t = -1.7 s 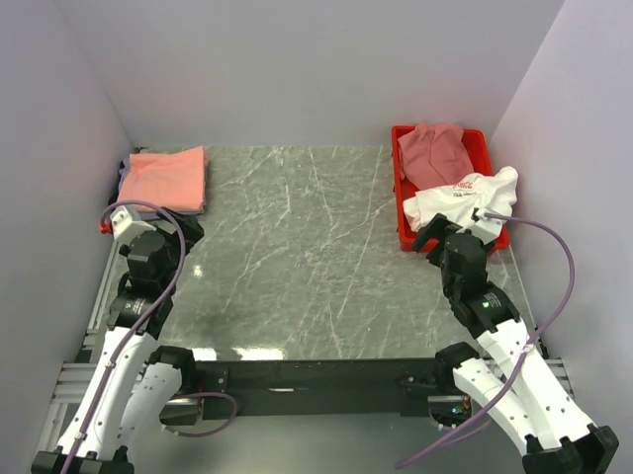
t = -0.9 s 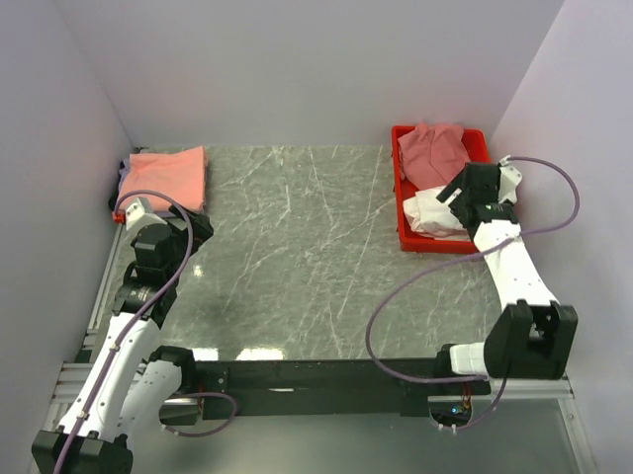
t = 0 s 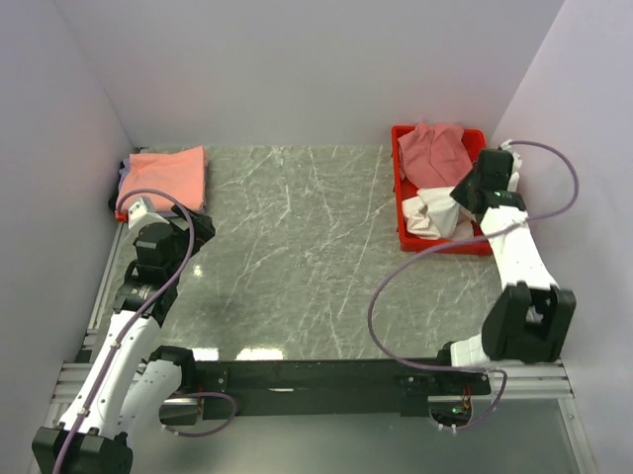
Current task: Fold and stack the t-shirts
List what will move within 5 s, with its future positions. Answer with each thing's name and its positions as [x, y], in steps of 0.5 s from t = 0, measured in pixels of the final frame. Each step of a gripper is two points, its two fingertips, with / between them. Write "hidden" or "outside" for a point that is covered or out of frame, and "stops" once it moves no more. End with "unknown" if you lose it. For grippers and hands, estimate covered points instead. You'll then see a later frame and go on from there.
white Coca-Cola t-shirt: [458, 204] [431, 200] [395, 196] [330, 210] [313, 257] [320, 268] stops
robot's left gripper: [183, 238]/[208, 217] [180, 234]/[205, 213] [181, 239]/[204, 217] [177, 243]/[198, 218] [185, 255]/[208, 229] [218, 293]/[239, 272] [237, 291]/[252, 275] [246, 284]/[253, 276] [249, 276]/[249, 276] [245, 273]/[245, 273] [243, 272]/[243, 272]
robot's right gripper: [459, 194]/[459, 194] [459, 146]/[459, 146] [408, 109]/[408, 109] [324, 124]/[324, 124] [358, 240]/[358, 240] [374, 268]/[390, 270] [356, 253]/[383, 249] [332, 257]/[355, 247] [328, 249]/[341, 243] [331, 250]/[338, 247] [335, 247]/[337, 247]

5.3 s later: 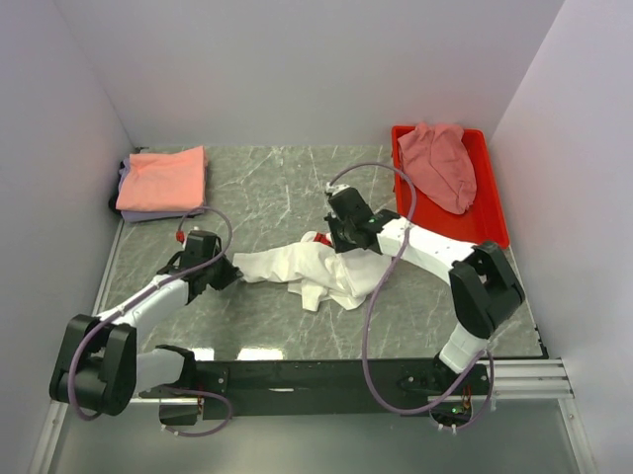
white Coca-Cola t-shirt: [319, 268] [311, 234] [307, 220] [295, 247] [284, 264] [276, 259] [276, 259] [276, 259] [276, 259] [279, 259] [286, 260]
robot's left gripper: [240, 273]/[240, 273] [206, 198]/[206, 198] [57, 186]/[57, 186] [30, 190]/[30, 190] [152, 198]/[162, 187] [151, 207]/[173, 180] [170, 258]/[189, 230] [179, 261]/[198, 234] [183, 256]/[202, 230] [202, 247]/[223, 224] [224, 231]/[247, 212]
robot's right gripper: [338, 244]/[338, 244] [412, 176]/[412, 176] [530, 143]/[530, 143] [520, 150]/[520, 150] [365, 163]/[370, 164] [343, 168]/[367, 171] [319, 212]/[344, 210] [314, 214]/[339, 212] [338, 224]/[363, 223] [356, 227]/[380, 231] [361, 234]/[384, 239]

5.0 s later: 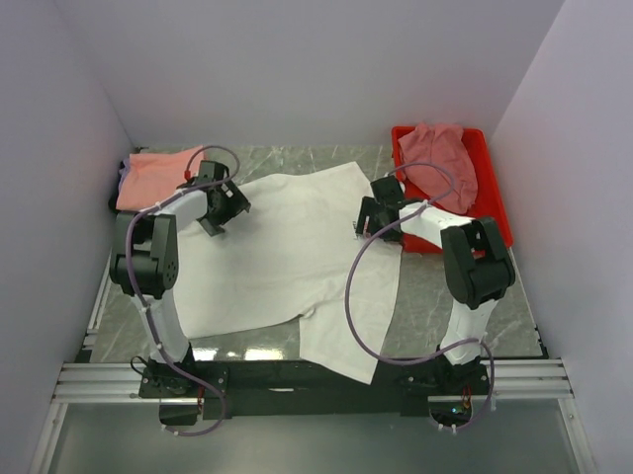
white Coca-Cola t-shirt: [287, 260] [293, 253] [299, 247] stops
robot's left gripper: [224, 231]/[247, 212] [248, 204]/[273, 190] [226, 219]/[253, 203] [159, 300]/[174, 268] [163, 288]/[173, 262] [167, 275]/[172, 263] [174, 271]/[174, 271] stops
robot's right gripper: [361, 234]/[384, 239] [361, 239]/[385, 243] [356, 222]/[383, 226] [368, 219]/[397, 226] [372, 217]/[402, 224] [372, 217]/[402, 225] [371, 219]/[401, 226] [337, 254]/[367, 251] [327, 368]/[351, 345] [339, 388]/[358, 365] [350, 374]/[350, 374]

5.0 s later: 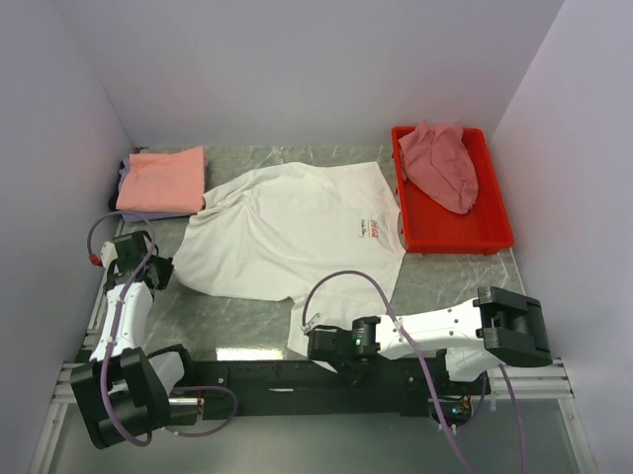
white Coca-Cola t-shirt: [299, 248] [295, 239] [302, 204] [311, 178] [297, 228] [279, 283] [282, 302] [283, 297] [284, 293] [282, 296] [281, 299]
robot's left gripper: [170, 269]/[170, 269] [169, 259]/[169, 259] [160, 198]/[160, 198] [112, 136]/[112, 136] [8, 145]/[8, 145] [102, 142]/[102, 142] [179, 216]/[179, 216] [184, 208]/[184, 208] [180, 210]/[180, 210] [173, 216]/[173, 216] [173, 234]/[173, 234]
robot's right gripper: [350, 373]/[350, 373] [353, 292]/[353, 292] [406, 171]/[406, 171] [481, 108]/[481, 108] [631, 146]/[631, 146] [469, 87]/[469, 87] [368, 159]/[368, 159] [366, 160]/[366, 160] [380, 189]/[380, 189] [377, 221]/[377, 221] [387, 235]/[387, 235]

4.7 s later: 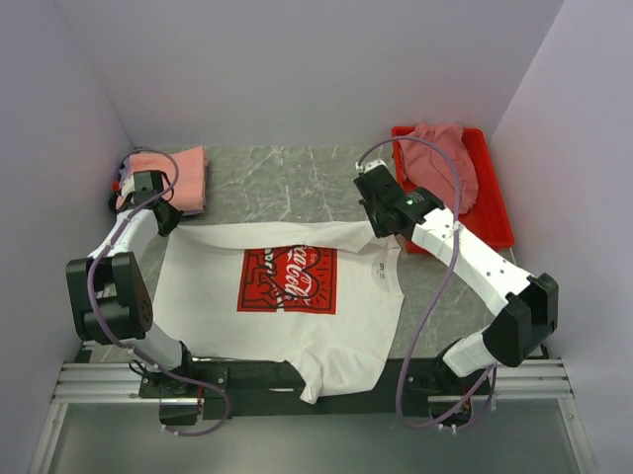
robot's left gripper: [174, 224]/[174, 224] [172, 238]/[172, 238] [168, 250]/[169, 249] [163, 262]/[168, 255] [166, 255]/[189, 229] [260, 234]/[290, 224] [340, 265]/[365, 268] [347, 276]/[366, 278] [350, 274]/[362, 275] [351, 274]/[362, 276] [353, 274]/[357, 274]
robot's right gripper: [387, 225]/[387, 225] [392, 248]/[392, 248] [394, 254]/[394, 254] [392, 267]/[392, 267] [386, 276]/[386, 276] [375, 240]/[375, 240] [365, 236]/[365, 236] [361, 246]/[361, 246] stops

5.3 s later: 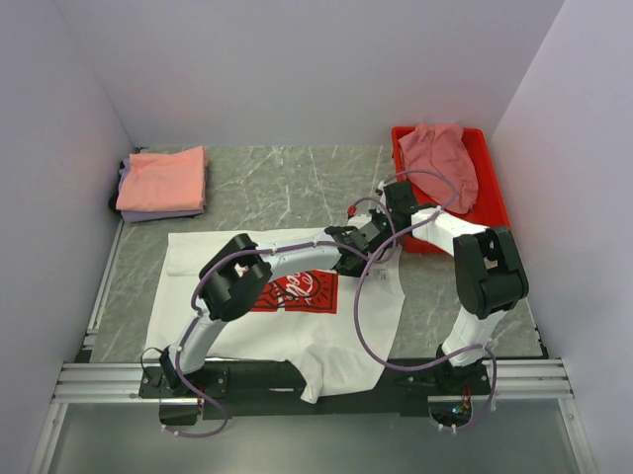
robot's left gripper: [354, 273]/[354, 273] [354, 268]/[354, 268] [355, 273]/[367, 275] [355, 275]/[361, 276] [357, 273]/[357, 273] [349, 262]/[349, 262] [329, 259]/[336, 259] [296, 250]/[327, 244] [235, 258]/[262, 242] [229, 261]/[255, 243] [228, 264]/[254, 247]
robot's right gripper: [364, 249]/[364, 249] [364, 252]/[364, 252] [365, 257]/[365, 257] [363, 257]/[363, 257] [363, 257]/[363, 257] [364, 259]/[364, 259] [377, 248]/[377, 248] [358, 231]/[377, 233] [345, 275]/[362, 273] [348, 274]/[365, 273] [352, 266]/[352, 266]

